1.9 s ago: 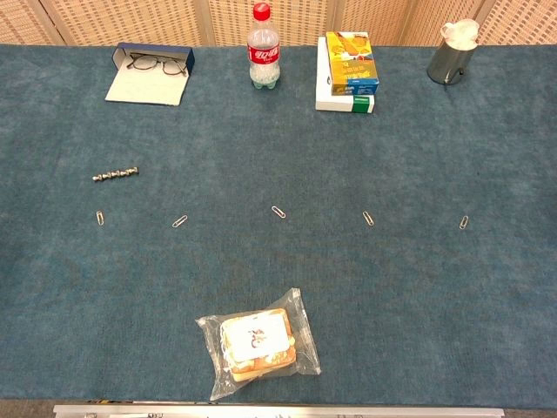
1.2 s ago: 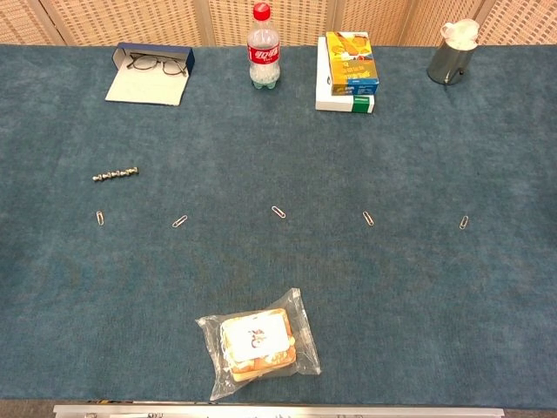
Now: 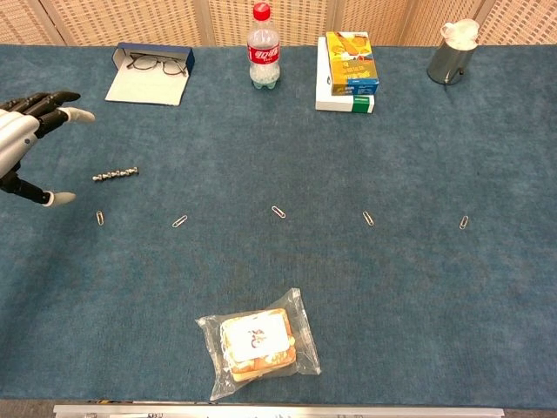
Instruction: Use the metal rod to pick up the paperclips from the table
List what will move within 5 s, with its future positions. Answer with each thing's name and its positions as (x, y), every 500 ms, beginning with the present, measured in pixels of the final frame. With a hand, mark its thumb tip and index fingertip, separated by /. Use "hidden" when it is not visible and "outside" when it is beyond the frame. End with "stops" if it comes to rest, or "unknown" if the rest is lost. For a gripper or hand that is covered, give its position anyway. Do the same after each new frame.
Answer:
left robot hand: (73, 196)/(92, 118) (96, 185)/(117, 111) (106, 182)/(124, 114) (111, 178)/(127, 114) (108, 175)/(122, 114) (106, 177)/(119, 117) (104, 175)/(117, 115) (103, 175)/(113, 125) (105, 180)/(114, 150) (105, 175)/(111, 156) (104, 178)/(108, 162)

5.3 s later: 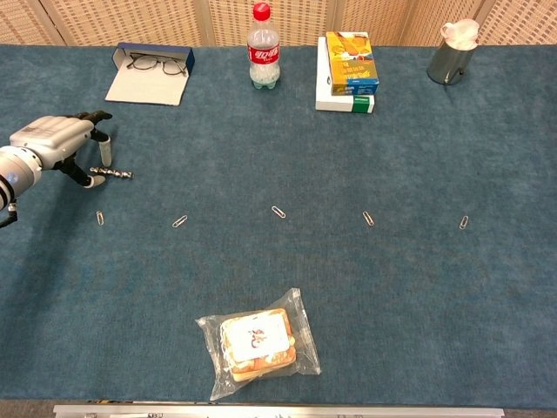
beaded metal rod: (111, 172) (111, 172) (110, 174) (112, 176) (108, 179) (93, 192) (85, 205) (88, 210) (100, 204) (136, 186) (187, 173)
silver paperclip: (100, 218) (100, 218) (100, 218) (100, 218) (100, 218) (100, 218) (100, 218) (101, 217) (110, 209) (144, 191) (195, 180)
left robot hand: (104, 179)/(107, 165) (102, 176)/(105, 168) (101, 178)/(102, 169) (103, 179)/(104, 171) (99, 182)/(99, 174) (82, 195)/(83, 186) (75, 207)/(76, 199) (78, 213)/(79, 205) (91, 206)/(91, 198) (126, 188)/(127, 179) (177, 174)/(179, 166)

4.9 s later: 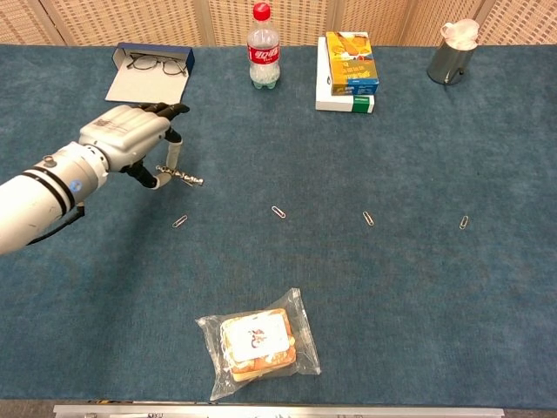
beaded metal rod: (179, 175) (219, 167) (240, 160) (261, 161) (272, 173) stops
silver paperclip: (187, 181) (225, 174) (245, 167) (265, 168) (273, 181) stops
left robot hand: (169, 176)/(171, 167) (209, 168)/(211, 160) (230, 160)/(232, 153) (250, 157)/(256, 142) (254, 155)/(280, 107) (197, 151)/(224, 97) (97, 160)/(122, 102) outside outside outside outside
right robot hand: outside outside outside outside outside outside outside outside (542, 91)/(517, 70) (465, 94)/(432, 82) (390, 104)/(356, 108)

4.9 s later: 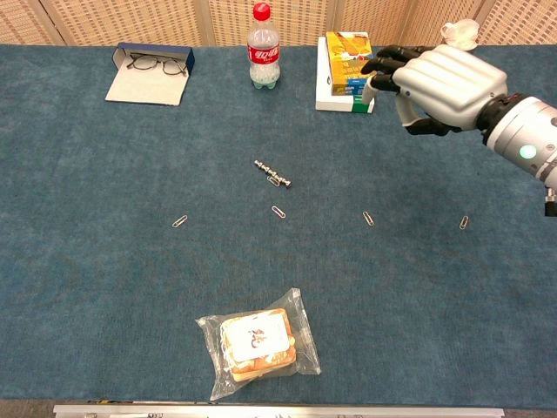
beaded metal rod: (272, 173) (272, 173) (272, 173) (272, 173) (272, 173) (272, 173) (274, 173) (273, 174) (274, 175) (284, 180) (284, 180)
silver paperclip: (273, 181) (273, 181) (273, 181) (273, 181) (273, 181) (273, 181) (278, 179) (278, 181) (281, 179) (292, 180) (292, 180)
right robot hand: (400, 98)/(366, 102) (347, 126)/(319, 132) (315, 149)/(290, 156) (294, 169)/(278, 177) (291, 178)/(278, 186) (293, 178)/(284, 185) (303, 167)/(293, 172) (301, 172)/(292, 178) (303, 171)/(294, 176) (301, 165)/(292, 170) (292, 159)/(277, 165)

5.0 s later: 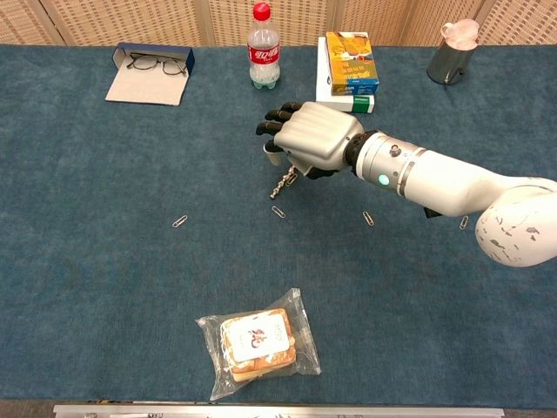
right robot hand: (292, 159)/(277, 165) (285, 174)/(266, 165) (280, 185)/(270, 180) (281, 192)/(264, 184) (282, 195)/(257, 183) (283, 198)/(261, 185) (284, 200)/(267, 187) (283, 199)/(268, 187) (278, 196)/(265, 186) stops

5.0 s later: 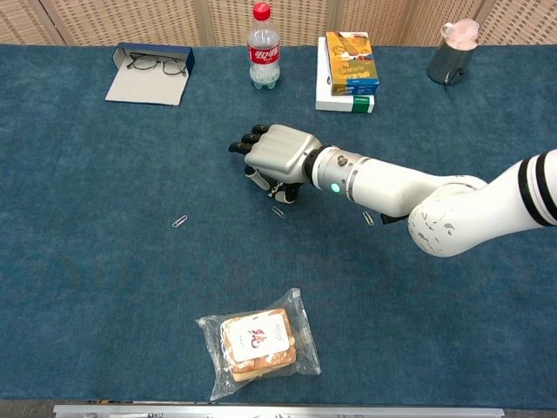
beaded metal rod: (283, 180) (283, 181) (285, 182) (295, 183) (296, 192) (293, 206) (292, 210) (293, 207) (299, 205) (325, 202) (353, 208)
silver paperclip: hidden hidden (290, 182) (298, 184) (298, 194) (295, 208) (293, 212) (295, 209) (301, 207) (325, 205) (352, 212)
silver paperclip: (278, 212) (278, 212) (278, 212) (278, 212) (278, 212) (278, 212) (278, 212) (281, 210) (289, 205) (312, 200) (340, 206)
right robot hand: (277, 196)/(268, 188) (277, 195)/(271, 188) (281, 193)/(276, 185) (293, 192)/(288, 183) (296, 200)/(291, 191) (294, 213)/(289, 205) (293, 217)/(288, 208) (295, 214)/(290, 205) (302, 210)/(297, 202) (328, 207)/(323, 198) (357, 213)/(352, 204)

